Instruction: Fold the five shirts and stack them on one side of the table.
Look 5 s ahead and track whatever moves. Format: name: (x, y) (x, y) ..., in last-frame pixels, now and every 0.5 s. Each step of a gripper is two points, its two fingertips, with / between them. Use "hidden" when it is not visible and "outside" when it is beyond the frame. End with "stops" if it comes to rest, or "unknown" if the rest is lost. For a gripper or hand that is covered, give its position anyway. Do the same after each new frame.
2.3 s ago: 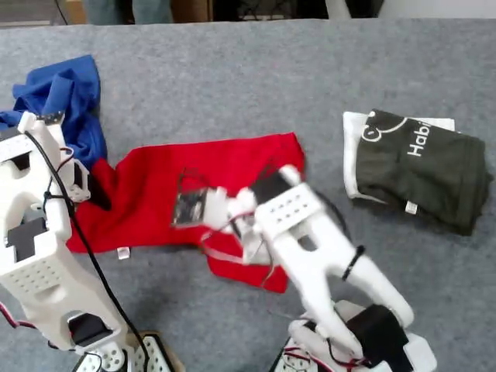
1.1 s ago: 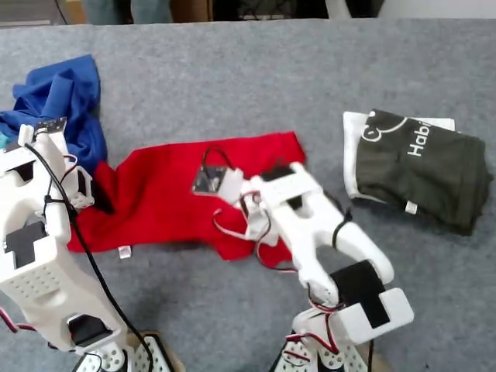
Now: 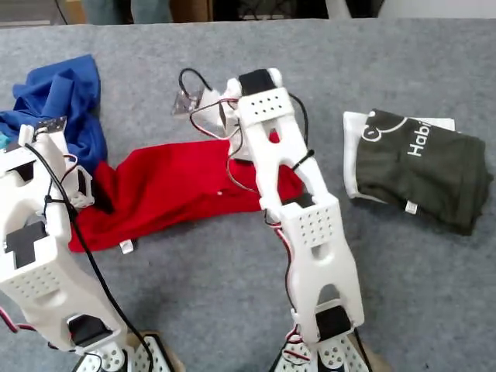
red shirt: (181, 189) (181, 189) (181, 189) (181, 189) (181, 189) (181, 189) (181, 189) (181, 189) (185, 187) (192, 184) (212, 177)
left gripper: (109, 212)/(114, 211) (109, 212)/(114, 211) (109, 212)/(114, 211) (109, 212)/(114, 211) (109, 212)/(114, 211) (106, 212)/(114, 210) (95, 217)/(114, 212) (95, 221)/(110, 217) (101, 208)/(109, 206) (104, 184)/(110, 183) (162, 172)/(169, 172)
right gripper: (246, 163)/(253, 160) (250, 165)/(256, 162) (248, 187)/(255, 183) (246, 140)/(252, 137) (238, 155)/(245, 152) (239, 154)/(246, 151) (255, 147)/(261, 144) (268, 152)/(274, 149) (299, 147)/(306, 145) (346, 134)/(353, 134) (393, 133)/(400, 134)

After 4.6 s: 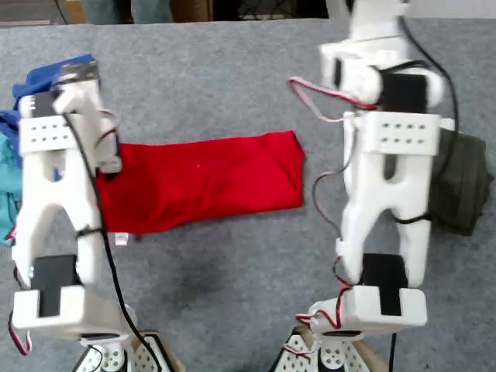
red shirt: (194, 183) (217, 176) (240, 168) (248, 172) (252, 178) (253, 181) stops
left gripper: (105, 180)/(111, 178) (177, 170)/(183, 170) (249, 161)/(255, 162) (225, 156)/(237, 156) (178, 153)/(196, 151) (146, 152)/(165, 151) (133, 153)/(151, 153) (133, 153)/(151, 153) (130, 141)/(147, 140) (190, 149)/(206, 150) (184, 149)/(200, 149)
right gripper: (355, 132)/(363, 132) (402, 134)/(410, 135) (449, 135)/(457, 137) (402, 131)/(410, 133) (331, 126)/(338, 127) (276, 136)/(283, 134) (257, 160)/(263, 158) (274, 192)/(281, 189) (324, 208)/(331, 205) (302, 194)/(312, 192) (301, 175)/(310, 174)

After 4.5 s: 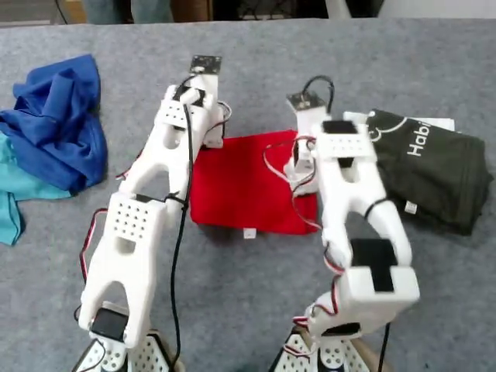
red shirt: (254, 183) (255, 184) (255, 184) (255, 184) (255, 184) (254, 184) (254, 184) (254, 183) (253, 181) (258, 164) (325, 140)
left gripper: (190, 149)/(206, 150) (184, 149)/(200, 149) (179, 149)/(195, 148) (172, 147)/(188, 147) (163, 143)/(181, 143) (150, 140)/(168, 140) (134, 138)/(151, 137) stops
right gripper: (302, 194)/(312, 192) (301, 175)/(310, 174) (300, 157)/(309, 156) (304, 147)/(316, 147) (317, 152)/(334, 152) (311, 174)/(333, 173) (293, 208)/(319, 205) (275, 208)/(299, 202) (284, 208)/(291, 205) (295, 177)/(302, 175) (357, 149)/(364, 149)

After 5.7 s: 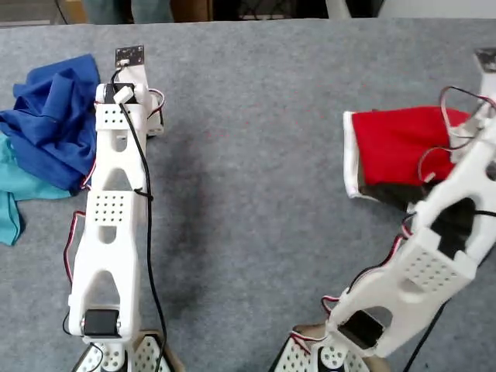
red shirt: (417, 150) (423, 161) (426, 165) stops
teal shirt: (19, 186) (19, 186) (19, 186) (19, 186) (19, 186) (17, 178) (27, 185) (63, 225) (71, 235) (71, 234) (70, 225)
left gripper: (134, 138)/(151, 137) (121, 139)/(140, 137) (8, 159)/(29, 149) outside outside outside (12, 174)/(19, 172) (111, 230)/(135, 234) (62, 240)/(92, 236) (49, 268)/(71, 266) (53, 251)/(60, 250)
right gripper: (467, 159)/(473, 162) (479, 159)/(488, 164) (463, 175)/(481, 184) (469, 133)/(486, 143) (471, 164)/(488, 172) (448, 176)/(466, 182) (408, 171)/(428, 176) (398, 167)/(419, 172) (390, 167)/(411, 172) (381, 167)/(402, 171) (375, 166)/(396, 169)

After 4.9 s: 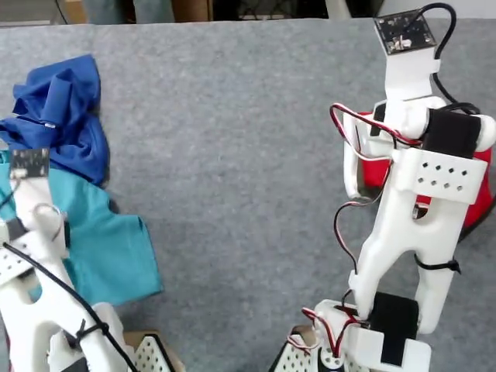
teal shirt: (68, 232) (77, 195) (116, 170) (109, 161) (117, 183) (120, 192) (118, 190) (96, 174) (157, 194) (182, 206) (192, 213)
left gripper: (51, 260)/(59, 258) (59, 217)/(67, 217) (118, 172)/(126, 173) (85, 151)/(97, 151) (51, 206)/(68, 202) (51, 229)/(63, 224) (44, 214)/(50, 210) (11, 180)/(17, 176) (156, 197)/(163, 198) (161, 206)/(173, 205) (121, 211)/(139, 205)
right gripper: (375, 166)/(396, 169) (375, 166)/(396, 169) (375, 166)/(396, 169) (360, 167)/(381, 170) (253, 178)/(273, 170) (200, 183)/(218, 170) (204, 178)/(223, 167) (239, 159)/(259, 150) (329, 145)/(350, 144) (303, 164)/(321, 163) (246, 190)/(259, 187)

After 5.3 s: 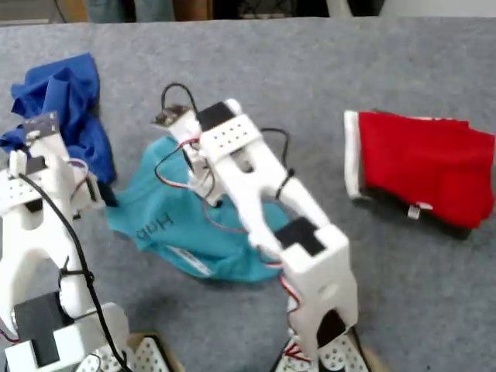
teal shirt: (198, 217) (206, 214) (214, 212) (217, 213) (217, 213) (164, 169) (147, 177) (139, 184) (166, 201) (193, 218) (209, 229)
left gripper: (97, 213)/(118, 205) (116, 191)/(140, 184) (136, 168)/(162, 163) (182, 163)/(211, 158) (192, 160)/(200, 160) (119, 121)/(126, 118) (107, 136)/(114, 133) (72, 150)/(79, 146) (60, 165)/(71, 159) (48, 181)/(62, 172) (40, 190)/(57, 180)
right gripper: (212, 206)/(222, 202) (244, 207)/(256, 202) (276, 209)/(290, 203) (313, 216)/(329, 212) (321, 215)/(338, 212) (250, 194)/(273, 186) (198, 194)/(220, 184) (239, 183)/(246, 180) (277, 215)/(284, 211) (314, 246)/(321, 242) (337, 265)/(343, 261)

